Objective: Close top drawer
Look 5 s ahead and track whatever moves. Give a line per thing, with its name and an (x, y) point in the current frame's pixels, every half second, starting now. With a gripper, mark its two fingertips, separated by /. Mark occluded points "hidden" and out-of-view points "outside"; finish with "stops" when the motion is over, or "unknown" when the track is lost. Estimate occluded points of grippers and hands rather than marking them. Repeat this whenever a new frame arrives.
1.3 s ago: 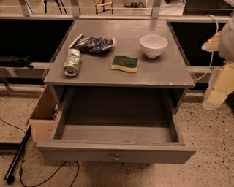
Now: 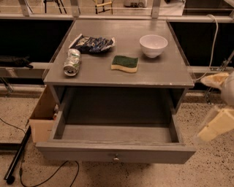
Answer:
gray top drawer: (117, 125) (117, 125) (117, 125) (117, 125) (117, 125) (117, 125) (117, 125) (117, 125) (117, 125) (117, 123) (117, 120)
robot gripper: (201, 80)/(197, 140) (194, 90)/(189, 149) (188, 100)/(181, 159) (177, 129)/(172, 161) (169, 147)/(166, 160) (163, 157)/(162, 160) (161, 160)/(161, 163) (159, 164)/(159, 167) (154, 167)/(154, 170) (145, 166)/(145, 169) (142, 166)/(142, 169)

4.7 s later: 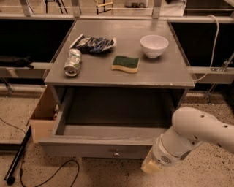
gray top drawer: (117, 122) (117, 120) (117, 120) (117, 117) (117, 113) (117, 109) (117, 109) (117, 108) (118, 106) stops
robot gripper: (142, 166)/(142, 169) (142, 164)/(142, 170) (144, 160)/(141, 174) (145, 150)/(139, 177) (146, 141)/(137, 180) (144, 137)/(136, 170) (141, 139)/(137, 154) (139, 137)/(138, 140) (140, 130)/(140, 133) (141, 128)/(140, 134) (142, 124)/(140, 138)

